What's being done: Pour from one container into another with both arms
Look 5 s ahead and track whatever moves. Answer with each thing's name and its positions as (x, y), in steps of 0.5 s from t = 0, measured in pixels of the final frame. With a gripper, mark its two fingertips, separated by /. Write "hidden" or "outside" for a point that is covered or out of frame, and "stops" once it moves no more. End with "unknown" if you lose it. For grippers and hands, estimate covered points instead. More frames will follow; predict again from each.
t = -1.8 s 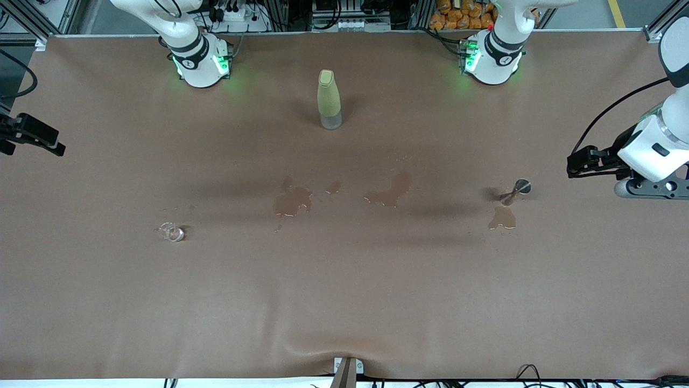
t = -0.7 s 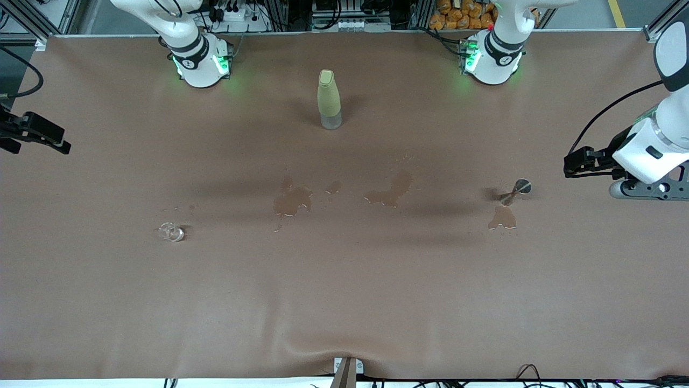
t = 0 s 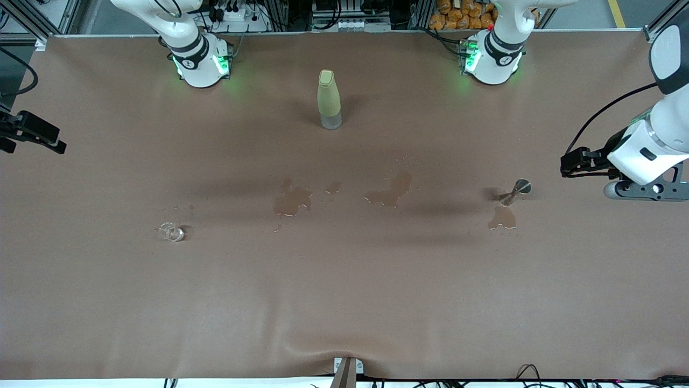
robot's left gripper: (565, 174)/(607, 175) (561, 173)/(603, 175) (561, 174)/(603, 175) (561, 174)/(603, 175) (561, 172)/(604, 177) (564, 168)/(600, 183) (569, 169)/(592, 199) (562, 169)/(572, 203) (546, 166)/(547, 199) (544, 169)/(543, 200) (529, 170)/(529, 199)
robot's right gripper: (19, 151)/(66, 151) (19, 151)/(66, 151) (19, 150)/(66, 151) (19, 144)/(66, 144) (10, 120)/(58, 120) outside/(33, 109) outside/(10, 98) outside (9, 169)/(23, 132) (63, 190)/(74, 157) (100, 204)/(109, 174)

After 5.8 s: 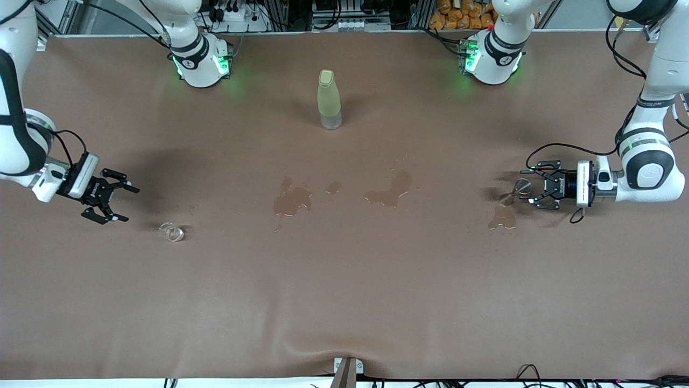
small clear glass: (171, 232) (171, 232) (171, 232) (171, 232) (171, 232) (171, 232) (171, 232) (173, 232) (173, 231) (169, 225) (165, 210)
metal jigger: (517, 192) (517, 192) (517, 192) (517, 192) (516, 193) (510, 197) (487, 205) (435, 205) (378, 199) (343, 188) (328, 184)
robot's left gripper: (520, 174)/(520, 197) (516, 176)/(516, 199) (513, 179)/(513, 201) (512, 182)/(512, 201) (510, 187)/(510, 197) (505, 192)/(505, 199) (481, 203)/(481, 209) (429, 205)/(428, 212) (371, 196)/(370, 204) (337, 185)/(336, 192) (321, 179)/(320, 185)
robot's right gripper: (130, 219)/(140, 193) (145, 223)/(156, 197) (157, 224)/(169, 199) (158, 227)/(171, 202) (153, 233)/(170, 209) (160, 238)/(177, 214) (172, 245)/(189, 221) (176, 247)/(193, 224) (181, 246)/(193, 229) (185, 243)/(188, 239) (185, 238)/(187, 234)

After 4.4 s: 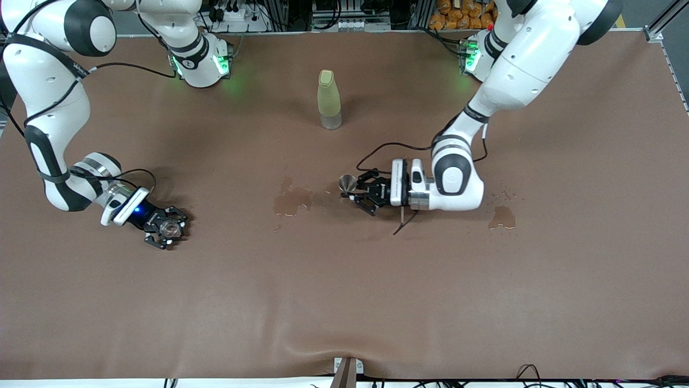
small clear glass: (170, 228) (166, 213) (162, 198) (159, 182) (164, 163) (184, 151) (227, 152) (243, 149) (252, 143) (257, 137) (257, 133)
metal jigger: (347, 189) (331, 185) (316, 182) (301, 177) (285, 171) (271, 164) (264, 160) (267, 163) stops
robot's left gripper: (342, 188)/(341, 195) (323, 178)/(322, 184) (314, 181)/(314, 187) (297, 176)/(296, 182) (280, 171)/(279, 177) (266, 162)/(265, 169) (261, 159)/(261, 166) (263, 163)/(263, 169) (265, 164)/(264, 171) stops
robot's right gripper: (186, 242)/(189, 238) (186, 241)/(189, 237) (182, 221)/(183, 216) (187, 181)/(187, 176) (185, 158)/(185, 152) (212, 151)/(211, 146) (253, 153)/(252, 147) (272, 150)/(272, 145) (279, 143)/(279, 138) (284, 137)/(283, 132) (283, 132)/(283, 127)

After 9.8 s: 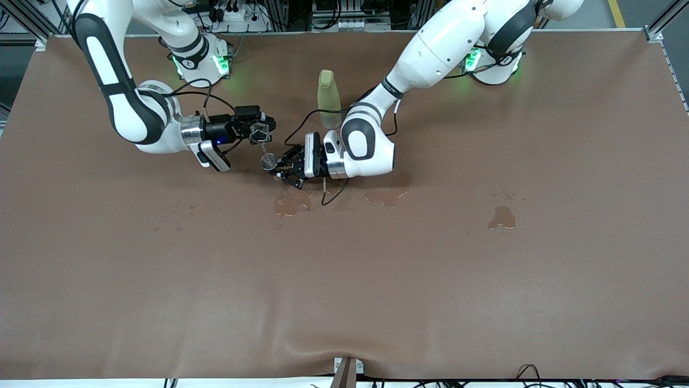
small clear glass: (259, 131) (260, 132) (260, 132) (260, 133) (254, 135) (238, 139) (194, 139) (133, 137) (107, 145) (120, 168) (145, 187)
metal jigger: (271, 167) (270, 166) (271, 166) (271, 166) (275, 168) (287, 174) (312, 175) (379, 176) (449, 177) (486, 183) (498, 189)
robot's left gripper: (269, 166)/(269, 172) (269, 165)/(268, 171) (269, 165)/(268, 171) (269, 165)/(268, 171) (270, 165)/(269, 172) (279, 173)/(279, 179) (307, 175)/(307, 182) (374, 176)/(373, 183) (450, 176)/(449, 182) (482, 181)/(483, 187) (494, 188)/(494, 194)
robot's right gripper: (284, 122)/(283, 119) (284, 121)/(283, 119) (284, 120)/(283, 118) (283, 120)/(281, 119) (280, 123)/(279, 122) (277, 125)/(276, 123) (224, 133)/(222, 128) (163, 139)/(163, 132) (135, 151)/(136, 146) (149, 175)/(150, 170) (169, 191)/(170, 187)

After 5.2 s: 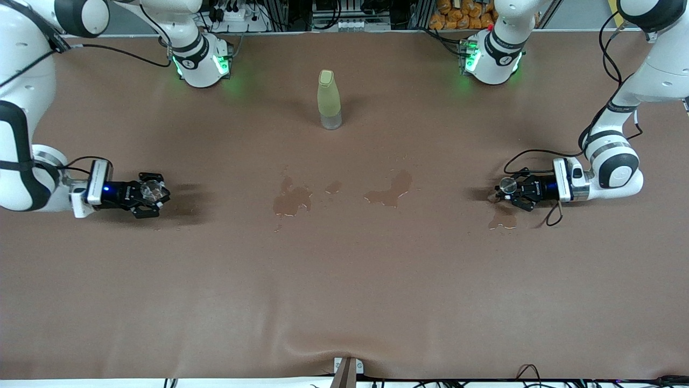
small clear glass: (153, 192) (173, 201) (184, 206) stops
robot's left gripper: (495, 189)/(496, 195) (498, 189)/(499, 197) (505, 180)/(508, 207) (544, 181)/(546, 210) (589, 175)/(595, 208) (573, 171)/(592, 198) (548, 174)/(577, 183) (523, 176)/(557, 176) (516, 176)/(555, 178) (523, 183)/(562, 183) (530, 193)/(569, 191)
robot's right gripper: (176, 197)/(176, 192) (195, 206)/(195, 202) (204, 212)/(204, 208) (208, 214)/(208, 210) (204, 221)/(206, 203) (195, 228)/(198, 205) (158, 224)/(162, 198) (103, 209)/(113, 181) (68, 187)/(89, 162) (36, 147)/(68, 131) (24, 130)/(66, 118)

